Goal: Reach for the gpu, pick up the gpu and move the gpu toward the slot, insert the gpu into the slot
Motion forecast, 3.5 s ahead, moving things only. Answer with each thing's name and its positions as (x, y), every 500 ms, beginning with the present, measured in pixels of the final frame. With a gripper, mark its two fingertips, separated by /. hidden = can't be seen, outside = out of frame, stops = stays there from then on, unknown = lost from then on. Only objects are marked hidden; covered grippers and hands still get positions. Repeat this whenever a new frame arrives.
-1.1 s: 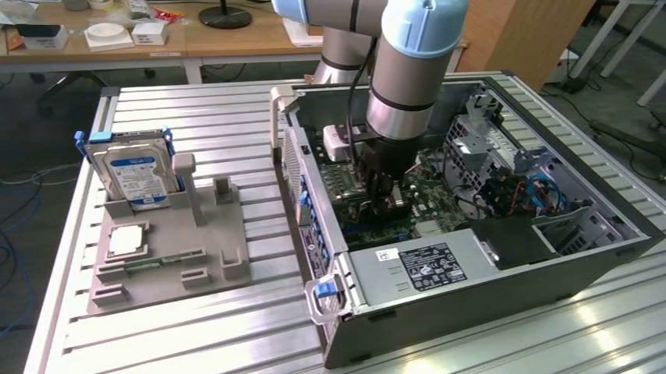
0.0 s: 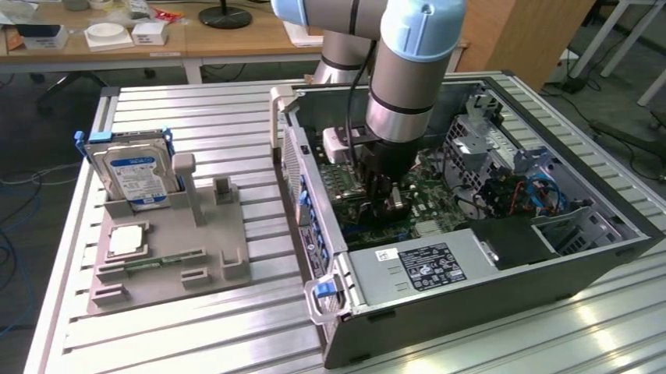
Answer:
gripper: (369, 211)/(372, 219) (368, 209)/(373, 221) (369, 207)/(374, 218) (371, 200)/(376, 212) (373, 193)/(379, 205) (374, 192)/(379, 203) (376, 197)/(377, 197) (376, 197)/(377, 197)

